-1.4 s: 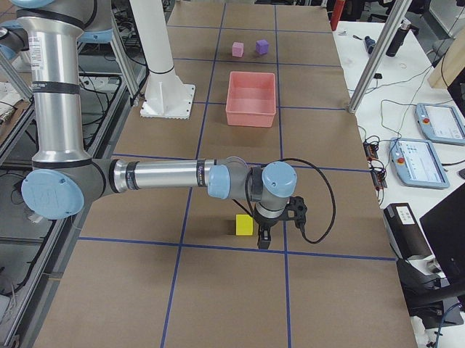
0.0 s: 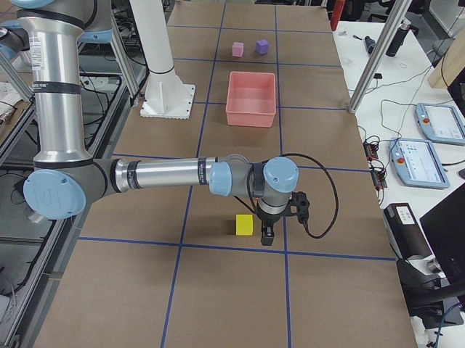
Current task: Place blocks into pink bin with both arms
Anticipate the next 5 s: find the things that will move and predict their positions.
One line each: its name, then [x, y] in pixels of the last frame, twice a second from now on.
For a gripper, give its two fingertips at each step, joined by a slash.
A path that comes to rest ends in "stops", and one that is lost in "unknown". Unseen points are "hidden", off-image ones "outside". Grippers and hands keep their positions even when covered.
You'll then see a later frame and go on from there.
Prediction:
pink block: [238, 49] [238, 49] [238, 49] [238, 49] [238, 49] [237, 47] [237, 43] [238, 38] [246, 34] [250, 33] [248, 39]
robot's left gripper: outside [267, 3]/[265, 6] [253, 24]/[252, 28] [245, 39]/[243, 45] [241, 44]/[240, 50] [239, 47]/[237, 54] [238, 49]/[236, 54] [239, 38]/[238, 41] [247, 36]/[247, 39] [250, 33]/[252, 36] [246, 40]/[249, 43]
robot's right gripper: [263, 215]/[264, 240] [264, 214]/[265, 239] [264, 214]/[265, 240] [264, 214]/[266, 239] [264, 214]/[266, 240] [264, 215]/[265, 240] [265, 213]/[267, 238] [275, 198]/[280, 222] [271, 181]/[276, 203] [268, 177]/[267, 198] [265, 177]/[261, 196]

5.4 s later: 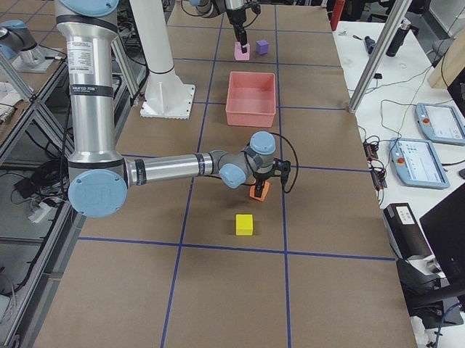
pink block: [242, 51] [240, 55] [238, 60] [239, 77] [240, 95] hidden hidden hidden hidden [240, 99] [240, 99]
orange block: [259, 190] [259, 190] [259, 191] [261, 190] [263, 190] [268, 168] [274, 138] [277, 111] [266, 98] [260, 91] [258, 91]
robot's left gripper: [241, 52]/[243, 55] [239, 56]/[241, 60] [237, 60]/[239, 64] [236, 71]/[238, 75] [235, 69]/[239, 76] [244, 59]/[247, 65] [260, 36]/[260, 45] [264, 30]/[262, 40] [265, 22]/[264, 31] [266, 16]/[267, 25] [266, 21]/[270, 29]
robot's right gripper: [264, 176]/[259, 194] [261, 176]/[257, 194] [259, 181]/[255, 198] [259, 184]/[256, 200] [262, 184]/[260, 196] [270, 170]/[267, 183] [277, 137]/[274, 150] [277, 103]/[275, 115] [264, 89]/[265, 98] [256, 86]/[258, 95] [255, 85]/[258, 93]

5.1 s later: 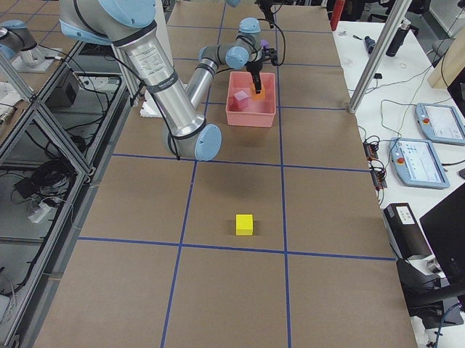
purple block: [262, 46] hidden hidden hidden hidden [265, 40] [269, 37] [269, 44] [269, 50] [267, 56] [263, 62]
orange block: [258, 91] [258, 99] [258, 104] stops
robot's left gripper: [266, 23]/[270, 31] [262, 34]/[266, 42] [257, 40]/[261, 48] [259, 45]/[263, 53] [261, 48]/[264, 53] [263, 39]/[266, 44] [269, 37]/[272, 42] [270, 47]/[275, 52] [267, 54]/[272, 59] stops
robot's right gripper: [255, 84]/[258, 93] [256, 79]/[259, 92] [260, 79]/[264, 92] [268, 82]/[271, 95] [277, 93]/[281, 108] [275, 131]/[283, 147] [257, 183]/[262, 203] [250, 202]/[252, 224] [248, 215]/[251, 237] [247, 213]/[250, 234] [242, 214]/[245, 235]

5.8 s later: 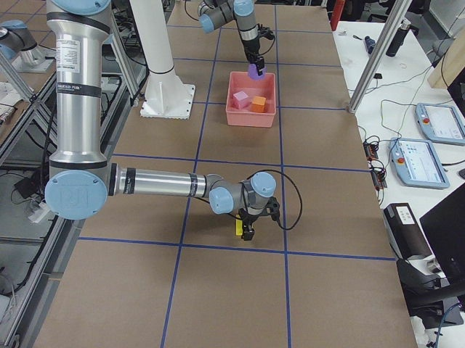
purple block: [256, 71] [251, 98] [249, 110] stops
yellow block: [244, 225] [246, 225] [253, 201] [264, 159] [275, 116] [272, 86] [258, 75] [253, 73] [252, 82] [251, 91] hidden
robot's left gripper: [254, 73]/[259, 77] [247, 81]/[254, 87] [247, 78]/[254, 85] [257, 57]/[261, 66] [274, 29]/[275, 39] [279, 17]/[276, 27] [277, 8]/[273, 18] stops
robot's right gripper: [240, 217]/[243, 237] [243, 217]/[246, 233] [254, 213]/[257, 225] [277, 169]/[280, 183] [286, 111]/[288, 123] [273, 81]/[272, 90] [257, 73]/[256, 82] [252, 69]/[252, 78] [250, 65]/[250, 77] [251, 63]/[251, 77] [270, 91]/[271, 104]

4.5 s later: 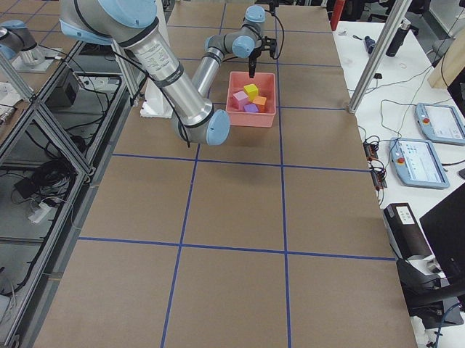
robot's left gripper: [275, 10]/[271, 19] [273, 9]/[270, 17] outside/[269, 5] outside/[264, 2] outside/[261, 3] outside/[261, 3] outside/[261, 3] outside/[261, 2] stops
robot's right gripper: [253, 64]/[252, 78] [272, 95]/[274, 108] [282, 146]/[287, 165] [267, 205]/[272, 229] [263, 238]/[268, 264] [262, 226]/[265, 253] [258, 216]/[259, 242] stops

